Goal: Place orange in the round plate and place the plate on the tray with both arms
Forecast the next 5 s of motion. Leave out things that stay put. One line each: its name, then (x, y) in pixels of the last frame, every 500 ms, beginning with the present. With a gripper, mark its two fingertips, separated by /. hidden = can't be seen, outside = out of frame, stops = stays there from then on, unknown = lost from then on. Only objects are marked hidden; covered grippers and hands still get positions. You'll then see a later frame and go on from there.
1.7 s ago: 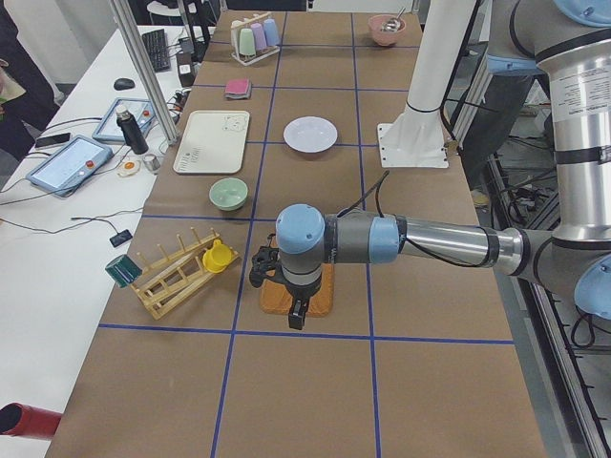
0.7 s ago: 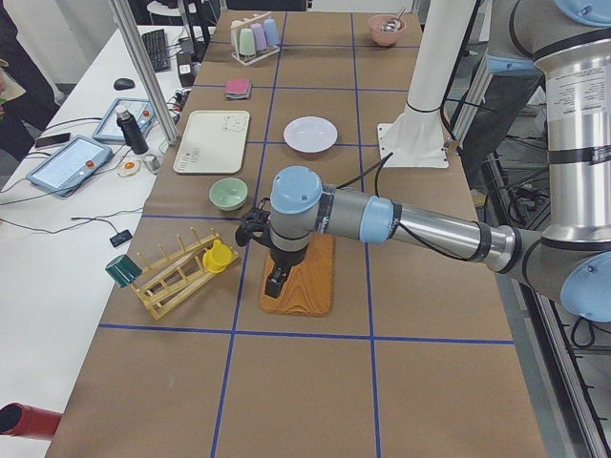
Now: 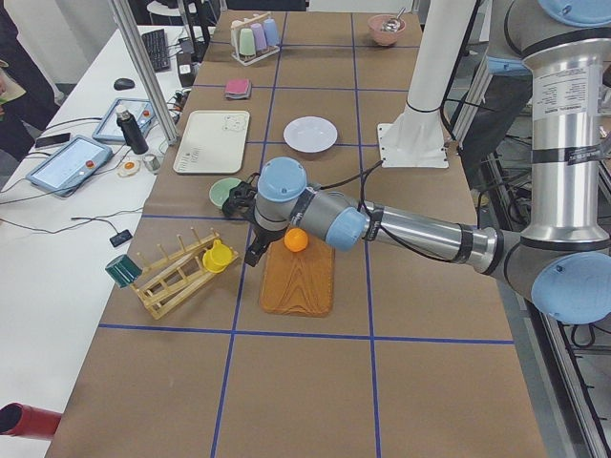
orange: (296, 239) (296, 239) (296, 239) (296, 239) (296, 239) (296, 234) (294, 210) (292, 186) (292, 164) (301, 149) (310, 134)
robot's left gripper: (256, 252)/(272, 225) (265, 233)/(275, 209) (278, 235)/(286, 214) (287, 241)/(295, 220) (290, 245)/(299, 225) (291, 250)/(300, 230) (293, 251)/(302, 231) (294, 229)/(302, 213) (289, 171)/(296, 157) (302, 140)/(305, 128) (312, 137)/(314, 125)

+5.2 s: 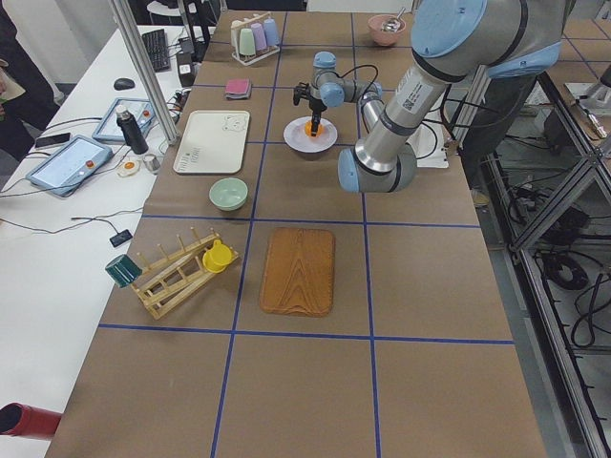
robot's left gripper: (313, 137)/(316, 125) (311, 136)/(314, 123) (287, 141)/(295, 127) (245, 183)/(262, 168) (231, 264)/(252, 242) (255, 314)/(271, 283) (268, 321)/(282, 289) (271, 323)/(284, 290) stops
robot's right gripper: (306, 7)/(303, 1) (306, 8)/(303, 1) (299, 6)/(300, 2) (292, 9)/(297, 11) (287, 15)/(296, 23) (293, 42)/(302, 52) (313, 76)/(320, 85) (319, 96)/(327, 103) (318, 112)/(325, 117) (319, 116)/(325, 120) (322, 121)/(326, 124)

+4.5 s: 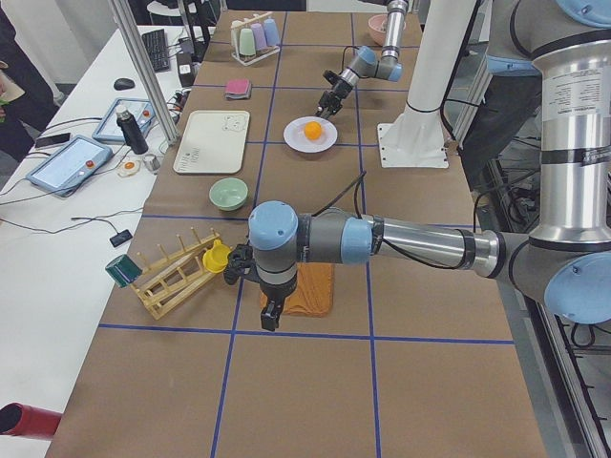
orange: (313, 131) (310, 130) (307, 130) (304, 130) (274, 123) (242, 117) (212, 112) (201, 126) (205, 129) (209, 131) (216, 132)
white round plate: (310, 135) (307, 135) (305, 135) (302, 135) (277, 126) (250, 117) (226, 112) (214, 127) (217, 132) stops
robot's right gripper: (319, 116)/(325, 120) (321, 121)/(326, 124) (324, 124)/(326, 126) (318, 120)/(319, 120) (302, 105)/(303, 106) (279, 92)/(280, 92) (245, 102)/(245, 103) (234, 117)/(235, 118) (238, 123)/(241, 126) (249, 116)/(261, 125) (250, 98)/(264, 97)

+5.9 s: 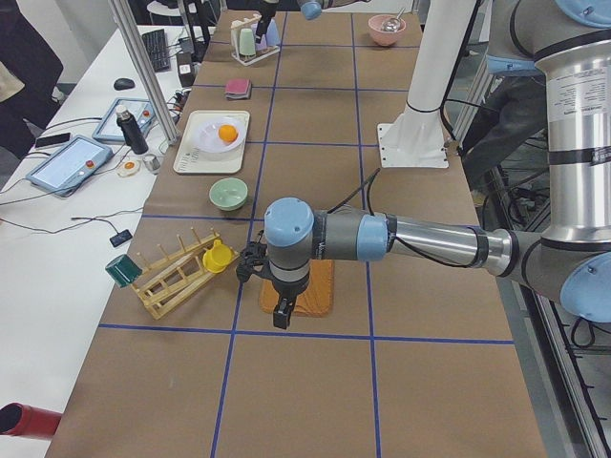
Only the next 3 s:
robot's left gripper: (285, 324)/(297, 290) (288, 325)/(300, 292) (291, 327)/(303, 294) (294, 330)/(305, 296) stops
robot's right gripper: (261, 42)/(266, 33) (282, 15)/(282, 5) (305, 9)/(302, 0) (312, 10)/(310, 4) stops

